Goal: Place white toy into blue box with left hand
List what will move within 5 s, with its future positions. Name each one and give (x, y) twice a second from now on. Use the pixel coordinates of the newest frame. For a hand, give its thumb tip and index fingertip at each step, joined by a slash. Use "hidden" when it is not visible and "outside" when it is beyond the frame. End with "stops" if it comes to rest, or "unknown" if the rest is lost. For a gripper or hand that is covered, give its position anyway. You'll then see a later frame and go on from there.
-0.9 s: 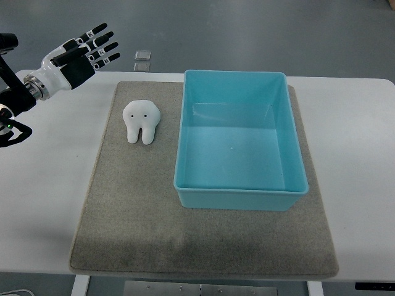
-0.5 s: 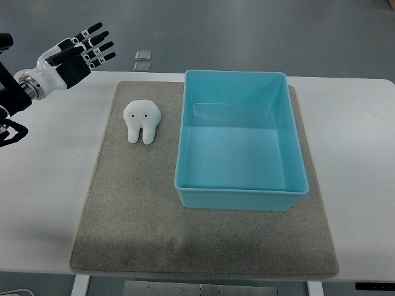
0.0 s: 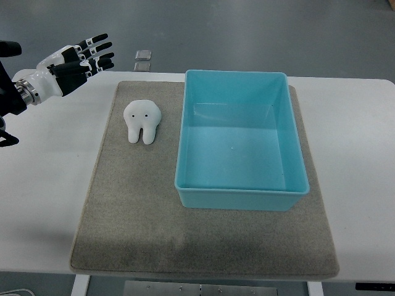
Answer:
white tooth-shaped plush toy: (142, 120) (142, 120) (142, 120) (142, 120) (142, 120) (142, 120) (142, 120) (142, 120) (142, 119) (142, 113) (152, 106)
black and white robot hand: (110, 61)/(106, 36) (122, 112)/(127, 67) (125, 117)/(140, 73) (129, 122)/(152, 80) (136, 127)/(158, 86) (141, 131)/(163, 91) (141, 133)/(161, 95) (142, 132)/(160, 104) (143, 128)/(156, 105) (144, 120)/(154, 100) (154, 113)/(165, 94)

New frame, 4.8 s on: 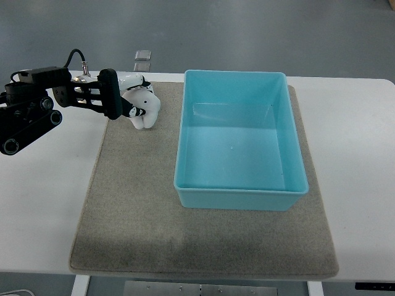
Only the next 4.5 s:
white tooth-shaped plush toy: (142, 106) (169, 107) (196, 108) (222, 109) (226, 122) (226, 135) (225, 148) stops
black and white robot hand: (144, 112)/(154, 93) (170, 113)/(182, 95) (196, 115)/(210, 96) (222, 116)/(238, 98) (222, 131)/(245, 112) (204, 99)/(226, 61) (186, 67)/(205, 10) (130, 43)/(128, 7) (109, 38)/(112, 23) (107, 43)/(113, 33)

